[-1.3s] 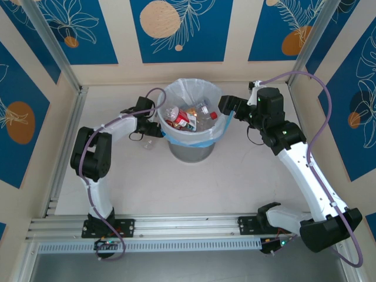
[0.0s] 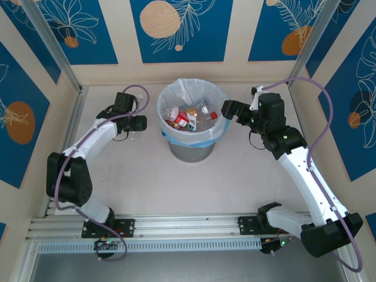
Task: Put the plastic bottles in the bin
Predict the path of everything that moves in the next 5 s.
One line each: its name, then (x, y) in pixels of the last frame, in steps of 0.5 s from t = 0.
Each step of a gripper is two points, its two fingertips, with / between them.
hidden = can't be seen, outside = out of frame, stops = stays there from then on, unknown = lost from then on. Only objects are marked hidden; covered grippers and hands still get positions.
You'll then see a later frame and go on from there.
clear plastic bottle with white cap: (137, 118) (134, 85) (153, 72) (182, 77) (196, 94) (196, 99) stops
robot's left gripper: (131, 124)/(142, 124) (128, 91)/(141, 91) (152, 79)/(163, 85) (181, 71)/(187, 85) (190, 83)/(192, 106) (186, 71)/(194, 95) (152, 68)/(174, 82) (102, 104)/(128, 102) (81, 149)/(102, 141) (104, 135)/(124, 133) (108, 137)/(129, 137)
robot's right gripper: (227, 104)/(247, 109) (222, 107)/(242, 110) (221, 111)/(241, 111) (222, 111)/(242, 112) (227, 112)/(248, 114) (230, 114)/(251, 116) (238, 114)/(258, 119) (254, 113)/(273, 123) (263, 126)/(281, 138) (255, 128)/(274, 136) (249, 132)/(269, 137)

